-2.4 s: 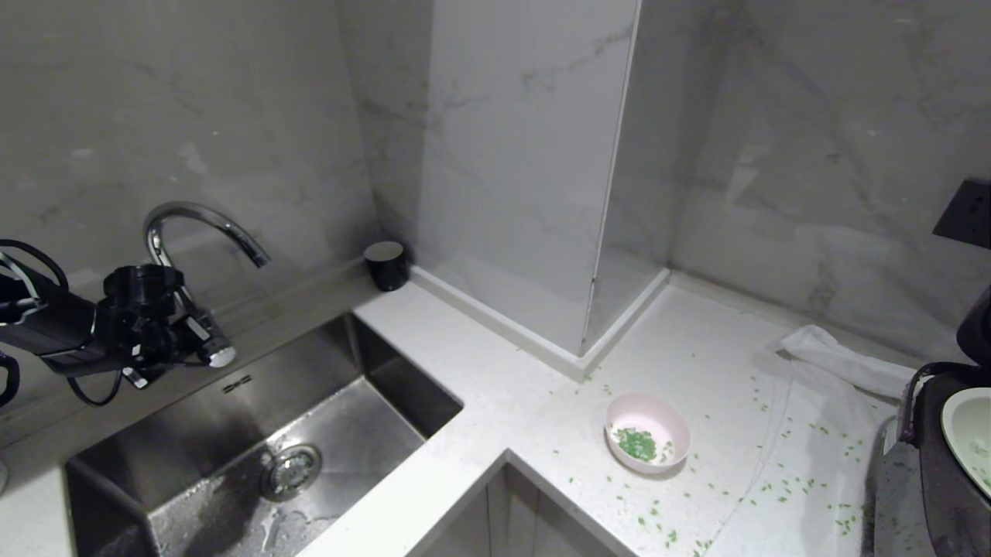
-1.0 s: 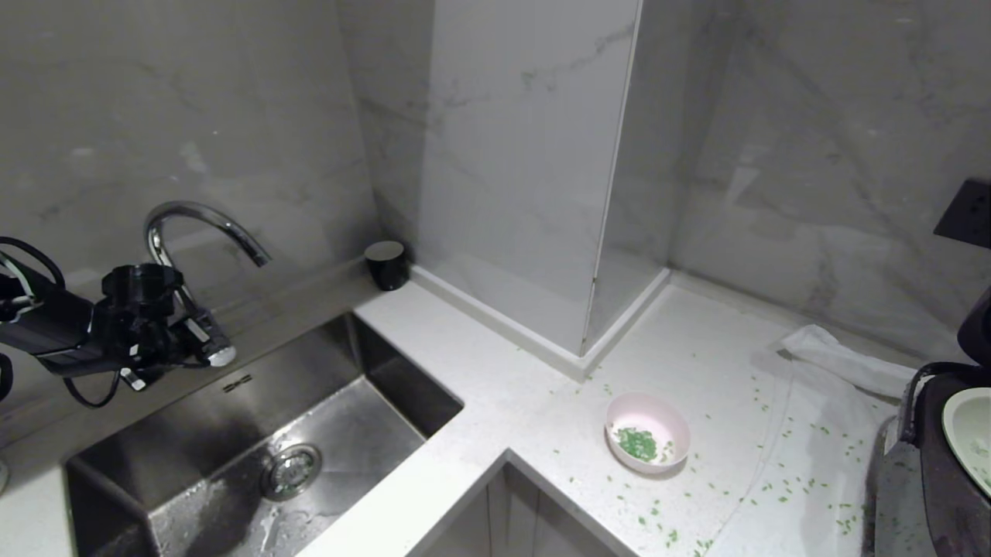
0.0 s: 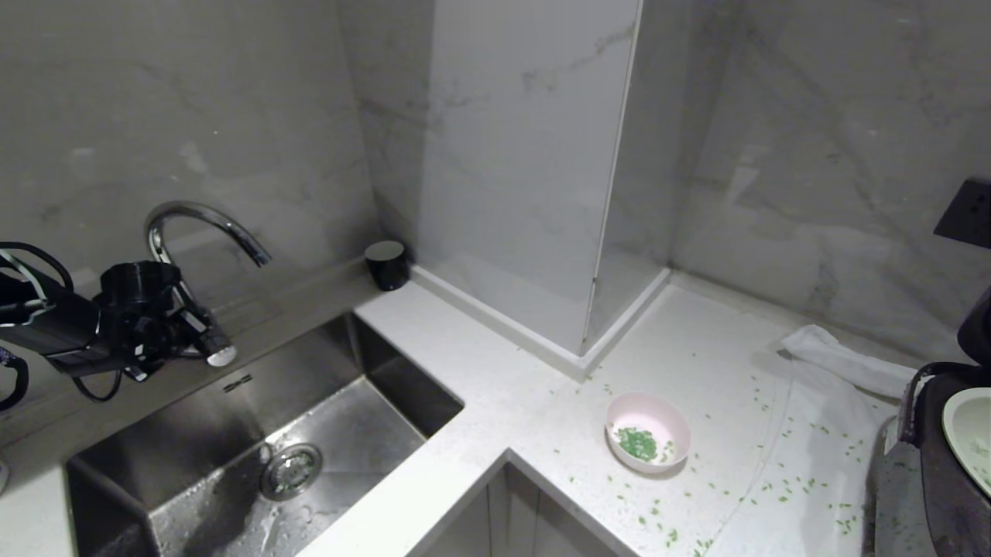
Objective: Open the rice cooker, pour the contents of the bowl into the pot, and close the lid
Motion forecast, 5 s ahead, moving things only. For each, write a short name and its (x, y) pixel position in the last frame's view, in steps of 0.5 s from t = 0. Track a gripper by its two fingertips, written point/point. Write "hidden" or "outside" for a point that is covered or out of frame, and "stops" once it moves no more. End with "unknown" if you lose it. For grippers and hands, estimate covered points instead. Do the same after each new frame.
robot's left gripper: (150, 362)/(199, 324) (169, 345)/(174, 341) (168, 346)/(173, 342) (168, 350)/(172, 346) (168, 350)/(173, 347) (168, 350)/(172, 347) (153, 361)/(187, 336) (141, 361)/(191, 323) (152, 378)/(213, 335) (175, 396)/(233, 374) (194, 376)/(197, 376)

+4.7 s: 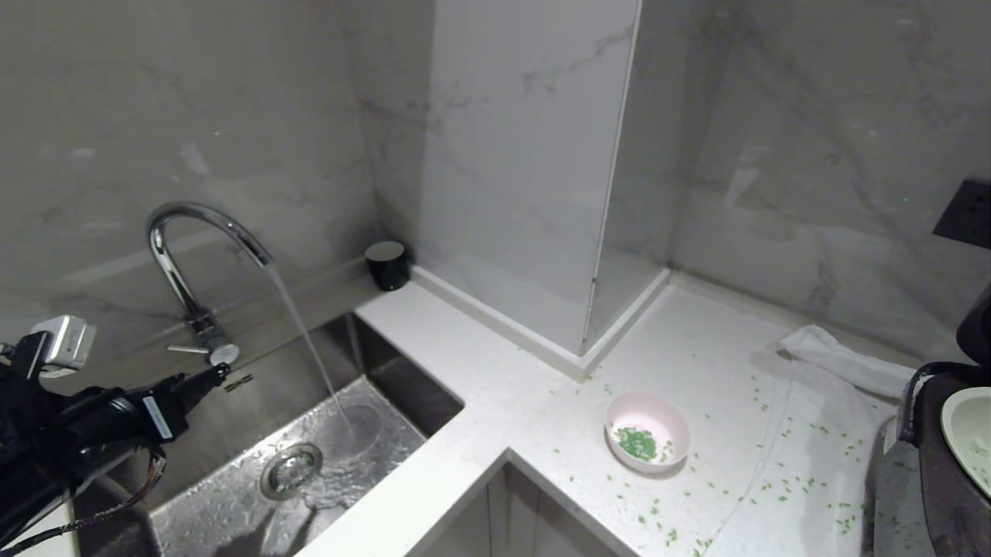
robot's left gripper: (177, 378)/(220, 367) (188, 380)/(191, 380) (103, 430)/(106, 433) outside (15, 549)/(20, 552) outside outside stops
robot's right gripper: outside outside outside outside outside outside outside outside (970, 347)/(971, 346) (730, 389)/(731, 389) (673, 463)/(675, 462)

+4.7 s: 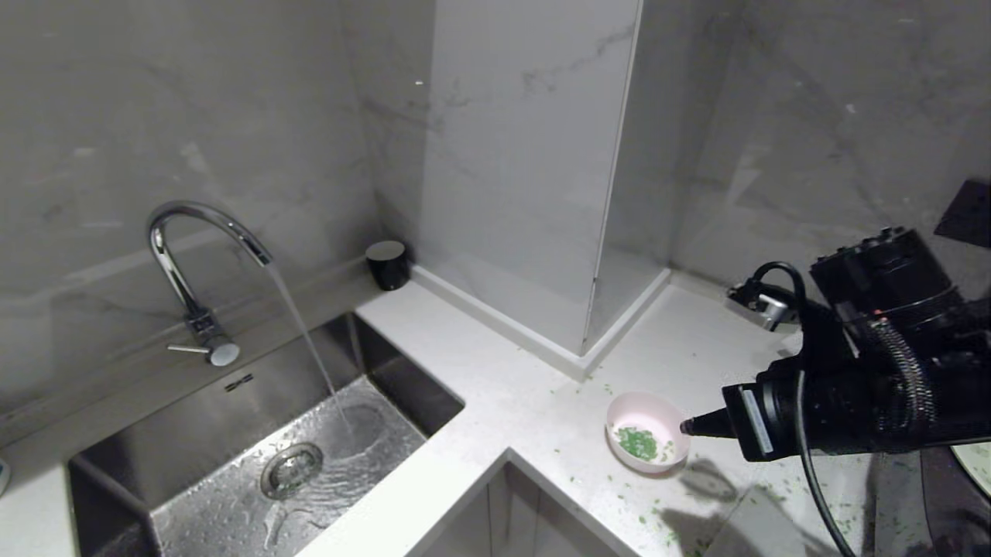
pink bowl: (647, 433) (647, 433) (647, 433) (647, 433) (644, 433) (639, 433) (621, 434) (598, 433) (575, 430) stops
robot's right gripper: (687, 430)/(688, 429) (679, 464)/(680, 463) (663, 443)/(665, 443) (643, 440)/(644, 440) (631, 445)/(632, 444) (613, 445)/(614, 445) (591, 438)/(592, 437) (566, 426)/(567, 426) (543, 423)/(544, 423) (542, 408)/(543, 408) (599, 373)/(600, 373)

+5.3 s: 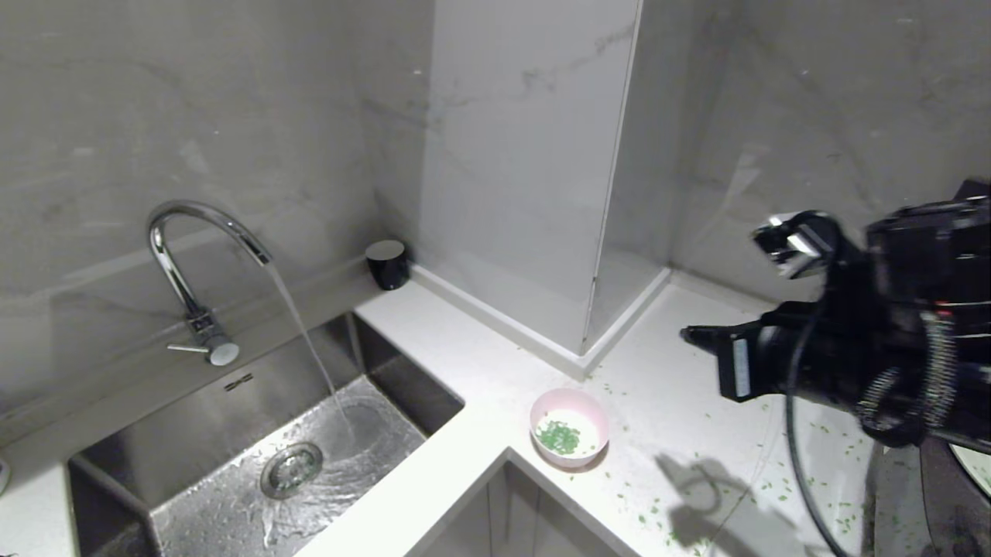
robot's left gripper: outside (56, 316)/(62, 317) (346, 234)/(350, 235) (447, 267)/(450, 268) (480, 307)/(483, 308) (495, 322)/(498, 323) (516, 374)/(519, 374) (522, 374)/(550, 380) (507, 389)/(557, 400) (519, 404)/(576, 419) (526, 419)/(568, 431)
robot's right gripper: (687, 337)/(688, 337) outside outside outside outside outside stops

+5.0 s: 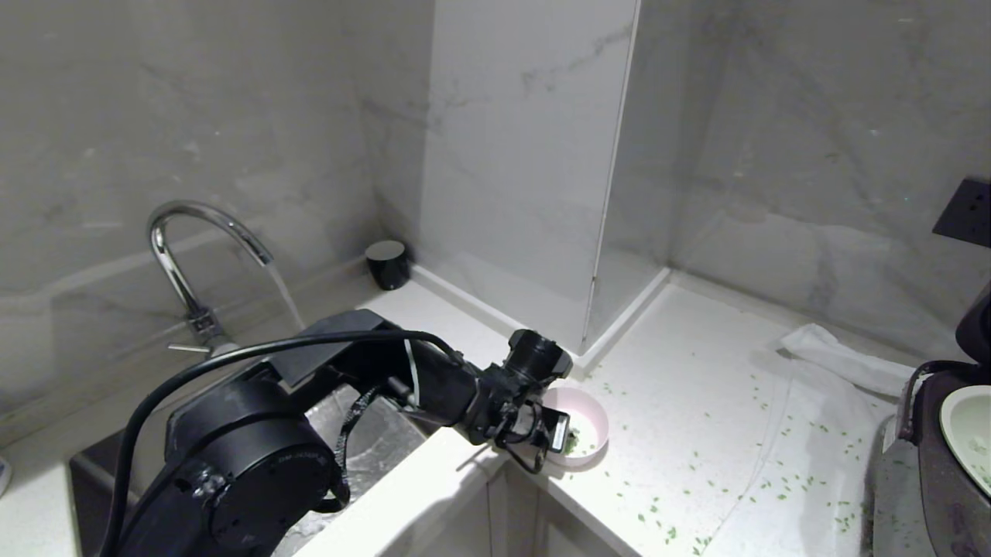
pink bowl: (568, 429) (574, 438) (555, 429) (530, 416) (489, 412) (434, 397) (384, 393) (353, 387) (324, 381) (310, 372) (311, 358)
robot's left gripper: (526, 419)/(568, 431) (544, 426)/(548, 427) (539, 428)/(543, 429) (500, 396)/(503, 397) (460, 397)/(464, 397) (406, 391)/(410, 390) (353, 394)/(357, 392) (307, 396)/(311, 394) (282, 389)/(286, 387) (279, 378)/(283, 376) (282, 364)/(285, 363)

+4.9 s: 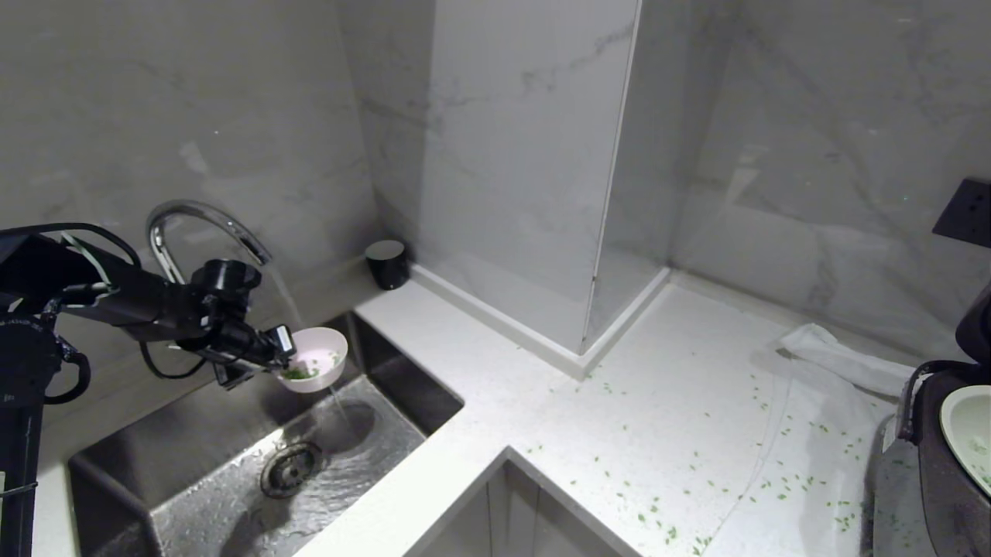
pink bowl: (311, 359) (308, 353) (307, 353) (307, 354) (308, 354) (308, 354) (309, 354) (311, 357) (320, 362) (353, 366) (397, 365)
robot's left gripper: (281, 365)/(285, 364) (280, 358)/(284, 356) (278, 359)/(282, 357) (278, 360)/(282, 358) (279, 360)/(282, 358) (279, 360)/(282, 358) (281, 361)/(284, 359) (282, 361)/(285, 359) (291, 370)/(295, 368) (327, 372)/(330, 370) (372, 369)/(375, 367)

